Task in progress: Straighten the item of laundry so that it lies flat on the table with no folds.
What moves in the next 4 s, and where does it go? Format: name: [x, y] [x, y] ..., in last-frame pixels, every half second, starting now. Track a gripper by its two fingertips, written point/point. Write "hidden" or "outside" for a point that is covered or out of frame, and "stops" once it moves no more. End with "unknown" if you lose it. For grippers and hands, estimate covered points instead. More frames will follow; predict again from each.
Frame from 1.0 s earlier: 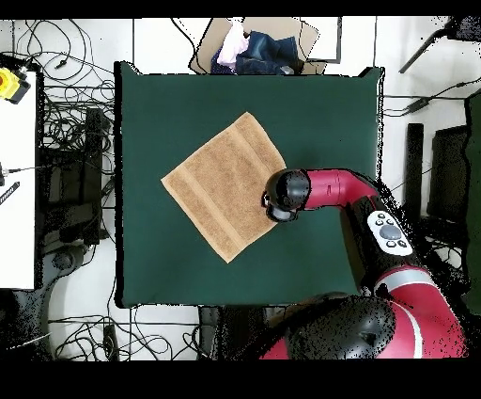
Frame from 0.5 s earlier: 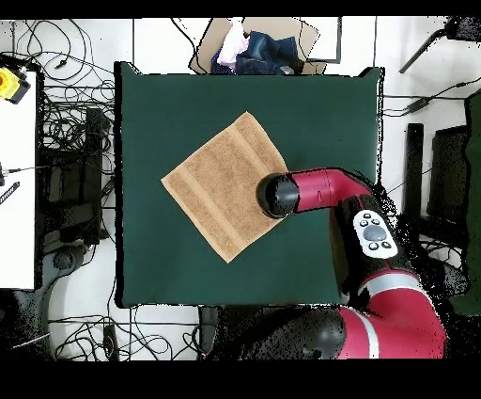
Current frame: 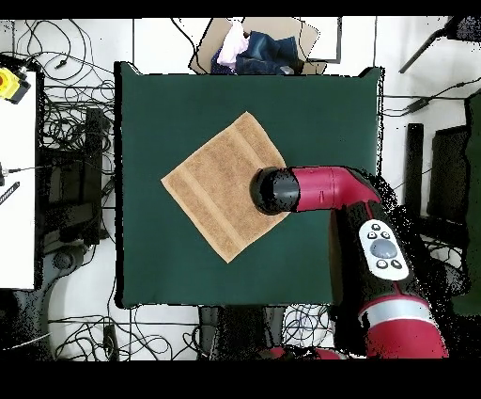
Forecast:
gripper: [270, 179]/[284, 182] [261, 175]/[275, 179] [250, 180]/[263, 184] [225, 174]/[238, 179] [189, 165]/[202, 171] [176, 165]/[188, 172] [176, 161]/[187, 167] [177, 159]/[188, 166] [182, 159]/[185, 160]

